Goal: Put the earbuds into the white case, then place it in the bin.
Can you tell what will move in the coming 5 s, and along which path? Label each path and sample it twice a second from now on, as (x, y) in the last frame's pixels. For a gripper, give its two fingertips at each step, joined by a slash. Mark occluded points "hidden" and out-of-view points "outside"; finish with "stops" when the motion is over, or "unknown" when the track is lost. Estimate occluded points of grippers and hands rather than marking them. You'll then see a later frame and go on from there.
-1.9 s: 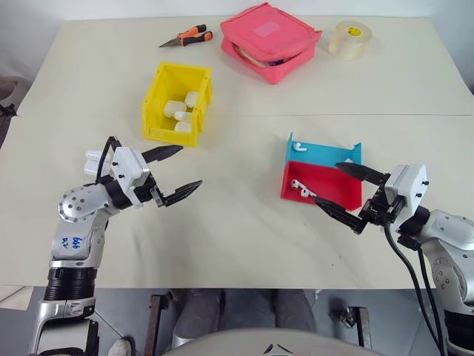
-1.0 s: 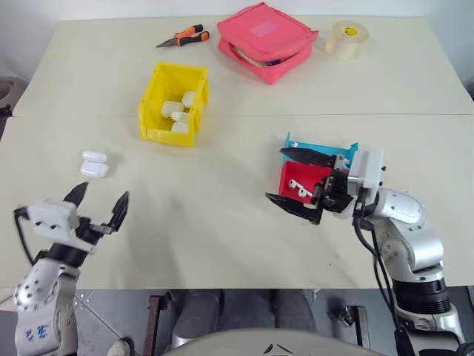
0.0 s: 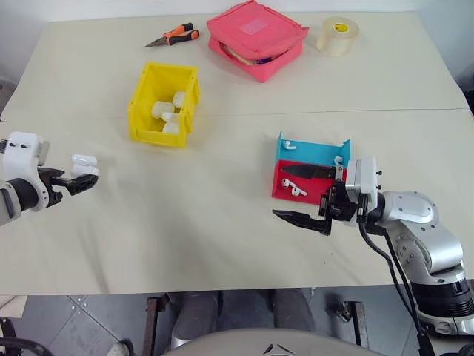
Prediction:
white earbud charging case: (84, 167) (87, 165) (90, 164) (98, 156) (177, 154) (267, 171) (277, 180) (271, 180) (261, 178) (255, 177) (255, 179)
left gripper: (86, 173)/(98, 177) (92, 172)/(108, 177) (94, 168)/(107, 172) (94, 156)/(117, 162) (167, 149)/(196, 168) (258, 154)/(281, 193) (270, 163)/(289, 204) (266, 164)/(284, 203) (258, 163)/(275, 198) (253, 163)/(269, 196) (253, 165)/(269, 199)
right gripper: (281, 168)/(272, 211) (280, 166)/(270, 208) (281, 167)/(269, 209) (280, 168)/(268, 210) (296, 171)/(284, 211) (378, 194)/(354, 228) (342, 177)/(324, 212) (325, 177)/(311, 205) (313, 182)/(302, 201) (305, 186)/(297, 200) (304, 189)/(299, 199)

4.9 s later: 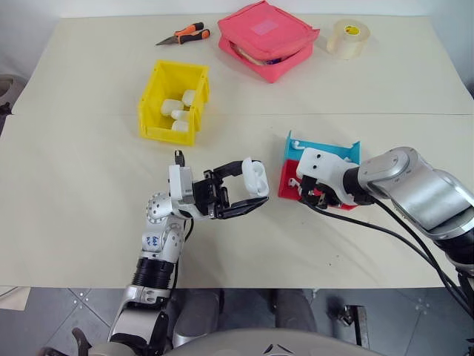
white earbud charging case: (255, 178) (254, 182) (262, 170) (269, 159) (272, 158) (269, 162) (267, 161) (250, 165) (245, 172) (244, 175) (239, 178)
white earbud: hidden hidden hidden (287, 142) (282, 138) (277, 148) (273, 152) (253, 157) (247, 164) (246, 167) (241, 171)
left gripper: (253, 164)/(269, 198) (253, 168)/(267, 202) (258, 157)/(275, 192) (264, 148)/(281, 184) (267, 148)/(285, 183) (264, 152)/(283, 187) (260, 151)/(278, 188) (245, 154)/(263, 186) (240, 160)/(259, 192) (238, 162)/(258, 194) (234, 166)/(254, 197)
right gripper: (304, 188)/(299, 200) (303, 189)/(301, 197) (298, 157)/(293, 166) (286, 134)/(279, 145) (281, 131)/(275, 140) (276, 134)/(267, 151) (270, 134)/(258, 171) (337, 147)/(315, 186) (375, 157)/(355, 192) (330, 129)/(316, 162) (294, 121)/(288, 151)

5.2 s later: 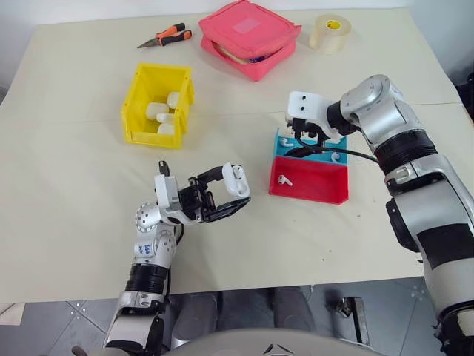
white earbud charging case: (236, 180) (235, 181) (236, 174) (240, 168) (243, 163) (256, 151) (258, 145) (260, 142) (260, 141) (257, 139) (238, 182)
white earbud: (238, 173) (236, 173) (238, 165) (241, 159) (244, 155) (257, 142) (261, 137) (263, 135) (263, 133) (260, 133) (243, 177)
white earbud: (285, 143) (285, 143) hidden hidden (304, 133) (306, 124) (290, 123) (274, 138) (267, 145) (264, 147) (244, 188)
left gripper: (232, 168)/(251, 198) (230, 169)/(250, 198) (231, 162)/(252, 192) (234, 156)/(256, 186) (237, 152)/(259, 182) (250, 140)/(271, 172) (253, 134)/(275, 165) (255, 133)/(276, 161) (254, 133)/(276, 160) (250, 132)/(273, 158) (238, 169)/(244, 198)
right gripper: (287, 126)/(284, 154) (285, 134)/(283, 151) (282, 137)/(281, 149) (284, 138)/(283, 146) (301, 130)/(299, 137) (304, 116)/(301, 122) (292, 108)/(288, 113) (276, 124)/(273, 129) (272, 135)/(267, 142) (278, 145)/(270, 159) (270, 170)/(270, 174)

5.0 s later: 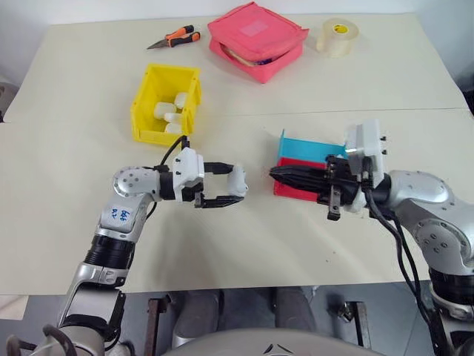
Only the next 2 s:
white earbud charging case: (238, 182) (252, 184) (216, 172) (147, 125) (153, 88)
left gripper: (238, 169)/(244, 198) (252, 169)/(258, 200) (213, 160)/(226, 186) (136, 122)/(163, 128) (143, 86)/(168, 90)
right gripper: (270, 170)/(270, 174) (254, 174)/(253, 177) (299, 164)/(287, 184) (311, 139)/(287, 180) (310, 135)/(284, 178)

